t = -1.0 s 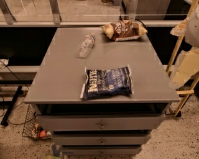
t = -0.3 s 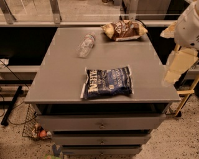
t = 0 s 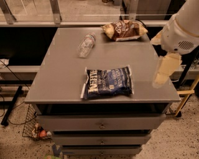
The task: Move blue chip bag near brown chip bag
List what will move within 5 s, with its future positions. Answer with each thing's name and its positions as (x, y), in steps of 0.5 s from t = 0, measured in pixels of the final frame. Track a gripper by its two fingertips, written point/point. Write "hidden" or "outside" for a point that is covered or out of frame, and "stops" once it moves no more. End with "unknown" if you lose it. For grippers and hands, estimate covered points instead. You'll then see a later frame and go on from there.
blue chip bag: (108, 82) (108, 82) (108, 82) (108, 82) (108, 83) (106, 82) (113, 74) (132, 57) (145, 48) (148, 43) (150, 35)
robot gripper: (156, 86)/(151, 43) (149, 90)/(143, 52) (143, 91)/(136, 57) (135, 91)/(127, 59) (130, 92)/(122, 63) (126, 84)/(122, 68) (131, 69)/(130, 61) (151, 52)/(150, 44) (164, 43)/(164, 36) (167, 39)/(167, 31) (167, 30)/(168, 23)

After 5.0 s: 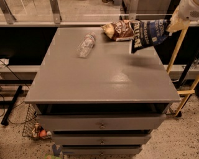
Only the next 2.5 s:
blue chip bag: (150, 35) (140, 34) (135, 34) (133, 35) (132, 38) (132, 41)
robot gripper: (167, 30)/(168, 23) (156, 30)/(156, 24) (150, 30)/(149, 25) (147, 33)/(147, 26) (146, 38)/(146, 26) (146, 44)/(145, 27)

